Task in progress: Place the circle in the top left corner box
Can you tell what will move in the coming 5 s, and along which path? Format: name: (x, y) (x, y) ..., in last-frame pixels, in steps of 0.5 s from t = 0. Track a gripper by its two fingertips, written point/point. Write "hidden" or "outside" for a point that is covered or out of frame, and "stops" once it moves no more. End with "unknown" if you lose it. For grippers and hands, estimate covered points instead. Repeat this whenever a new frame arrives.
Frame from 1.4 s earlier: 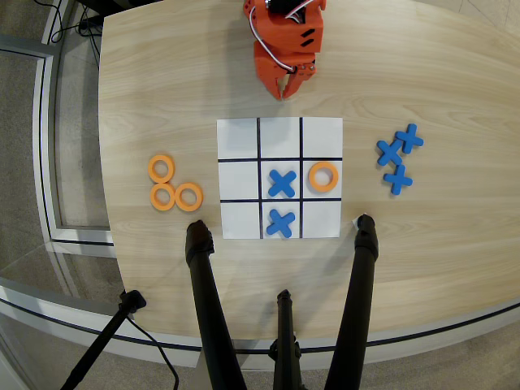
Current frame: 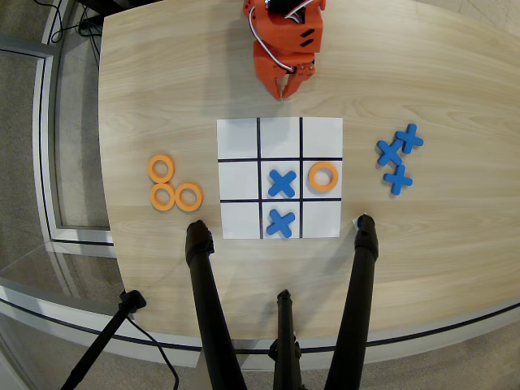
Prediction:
gripper: (280, 94)/(280, 94) (272, 86)/(280, 87) (262, 97)/(285, 101) (214, 160)/(246, 172) (187, 199)/(214, 212) (189, 199)/(213, 211) (190, 198)/(213, 210) (189, 195)/(212, 207) (196, 188)/(215, 198) (199, 189)/(206, 193) (198, 189)/(201, 191)

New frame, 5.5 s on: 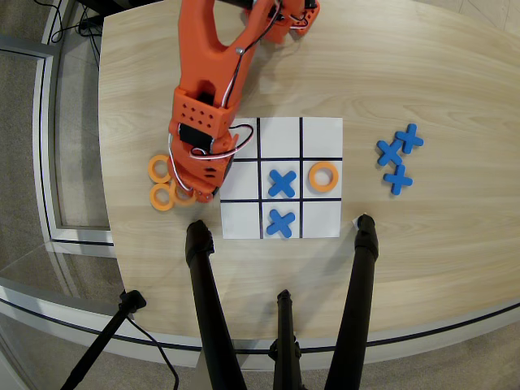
orange ring: (184, 192) (184, 204) (267, 200) (323, 196) (322, 215) stops
gripper: (195, 196)/(197, 198) (196, 211)/(200, 213) (279, 205)/(283, 206) (333, 199)/(337, 199) (332, 217)/(336, 217) (330, 216)/(334, 217) (330, 222)/(334, 222) (328, 220)/(342, 220) (328, 229)/(343, 229) (319, 215)/(336, 216) (294, 124)/(306, 123)

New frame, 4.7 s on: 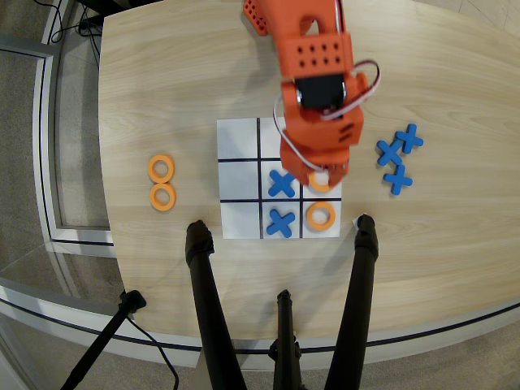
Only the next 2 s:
gripper: (309, 182)/(326, 183) (288, 105)/(289, 105) (269, 93)/(269, 93) (202, 17)/(202, 17) (203, 8)/(203, 8)

